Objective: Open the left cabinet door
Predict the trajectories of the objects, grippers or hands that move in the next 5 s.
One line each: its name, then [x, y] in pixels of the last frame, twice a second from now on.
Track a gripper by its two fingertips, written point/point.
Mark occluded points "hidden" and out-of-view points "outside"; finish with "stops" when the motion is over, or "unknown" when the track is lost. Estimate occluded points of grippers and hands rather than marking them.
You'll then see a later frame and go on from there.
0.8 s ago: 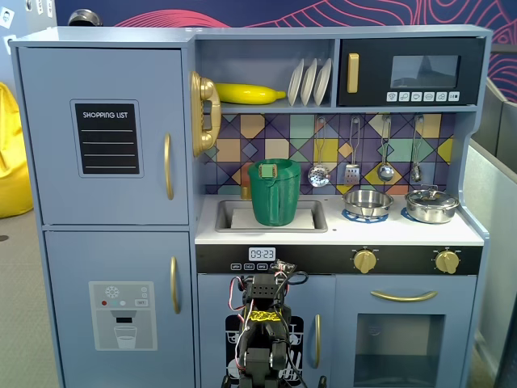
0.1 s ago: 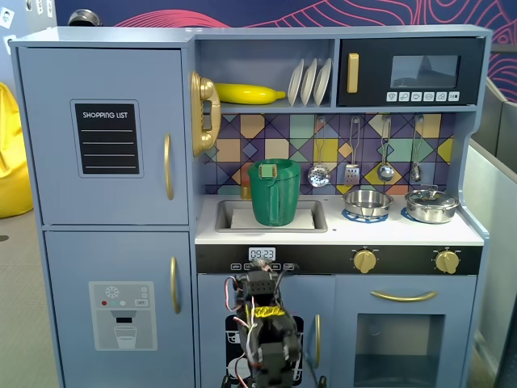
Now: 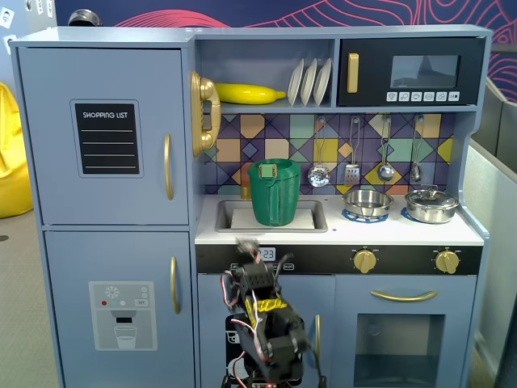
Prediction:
blue door with shopping list: [103, 137] [103, 137] [103, 137] [103, 137] [101, 140] [99, 144] [93, 147] [85, 150] [74, 154] stops
gripper: [248, 317]/[248, 317] [205, 197]/[193, 199] [189, 166]/[173, 168] [177, 168]/[162, 172] [140, 177]/[126, 183] [169, 175]/[157, 180] [194, 180]/[190, 181] [137, 193]/[136, 193] [217, 233]/[216, 234] [267, 315]/[266, 315] [271, 347]/[270, 347]

